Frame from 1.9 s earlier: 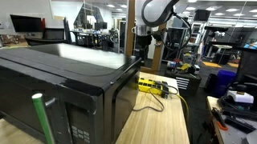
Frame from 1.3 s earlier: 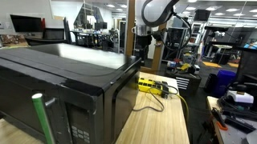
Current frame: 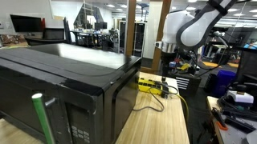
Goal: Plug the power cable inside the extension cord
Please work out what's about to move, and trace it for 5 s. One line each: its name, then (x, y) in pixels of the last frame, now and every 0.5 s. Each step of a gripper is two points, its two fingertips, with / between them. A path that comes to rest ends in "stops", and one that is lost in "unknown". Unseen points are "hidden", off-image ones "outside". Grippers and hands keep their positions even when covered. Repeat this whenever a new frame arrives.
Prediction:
black power cable: (157, 92) (157, 92) (157, 92) (157, 91) (159, 89) (162, 85) (164, 81) (166, 80) (166, 80) (166, 81) (164, 83)
gripper: (164, 73)/(163, 80) (164, 75)/(162, 83) (163, 79)/(161, 86) (160, 83)/(159, 86) (162, 82)/(162, 84) (168, 71)/(168, 73) (172, 61)/(174, 62) (179, 61)/(180, 62) (179, 63)/(180, 63) (177, 65)/(178, 65) (175, 67)/(175, 68)

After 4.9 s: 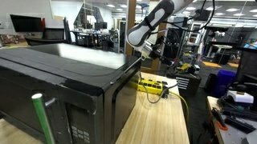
black power cable: (165, 82) (163, 83) (162, 85) (161, 85) (160, 86) (160, 86) stops
gripper: (175, 67)/(176, 67) (173, 69)/(174, 69) (171, 70)/(171, 70) (169, 71)/(170, 72) (169, 72)/(169, 73) (168, 73)/(168, 74) (167, 74)/(167, 74) (165, 74)/(165, 75) stops

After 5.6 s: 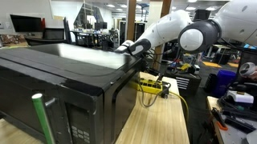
gripper: (164, 76)/(164, 76) (164, 76)/(164, 77) (164, 76)/(164, 77) (164, 76)/(164, 77) (163, 76)/(163, 77) (162, 77)/(162, 78) (160, 79)/(160, 81) (158, 78)/(158, 81) (155, 76)/(155, 80) (152, 75)/(152, 79) (152, 75)/(152, 79)

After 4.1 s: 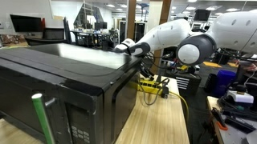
gripper: (154, 76)/(154, 80) (152, 75)/(152, 79) (152, 74)/(151, 78) (145, 67)/(144, 72) (148, 63)/(147, 65) (158, 57)/(155, 57) (165, 54)/(160, 54) (167, 53)/(161, 53) (165, 47)/(160, 46) (166, 44)/(161, 43) (166, 44)/(161, 43)

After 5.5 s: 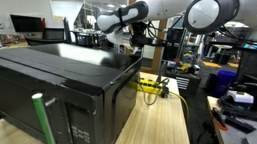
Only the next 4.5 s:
gripper: (167, 45)/(163, 44) (177, 41)/(171, 38) (175, 27)/(171, 23) (161, 37)/(156, 39) (147, 47)/(142, 51) (146, 47)/(141, 52) (135, 47)/(130, 52) (136, 48)/(130, 51) (143, 45)/(140, 48) (145, 45)/(144, 48)

